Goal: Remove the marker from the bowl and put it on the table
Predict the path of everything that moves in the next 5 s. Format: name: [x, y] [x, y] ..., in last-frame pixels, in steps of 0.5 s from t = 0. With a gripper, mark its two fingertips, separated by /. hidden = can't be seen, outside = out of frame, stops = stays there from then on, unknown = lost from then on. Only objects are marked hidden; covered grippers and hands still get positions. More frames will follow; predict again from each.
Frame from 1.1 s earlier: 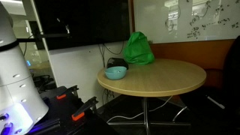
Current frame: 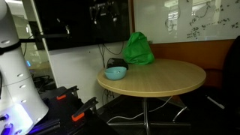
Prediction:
white marker with black cap: [117, 74] [117, 74] [117, 74] [117, 74] [117, 74] [117, 74] [117, 74] [116, 74] [117, 65] [123, 62] [134, 65]
gripper: [115, 26]/[100, 28] [111, 46]/[100, 46] [114, 52]/[103, 52] [114, 53]/[103, 52] [116, 60]/[106, 60] [120, 70]/[111, 69] [121, 73]/[113, 73] [118, 74]/[116, 74] [118, 68]/[117, 68] [125, 57]/[123, 58] [135, 64]/[134, 65]

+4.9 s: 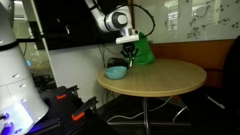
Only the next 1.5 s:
white marker with black cap: [131, 62] [140, 71] [143, 78] [142, 81]
gripper: [132, 62]/[131, 62] [142, 71]/[140, 72] [145, 76]/[142, 77] [147, 66]/[137, 69]

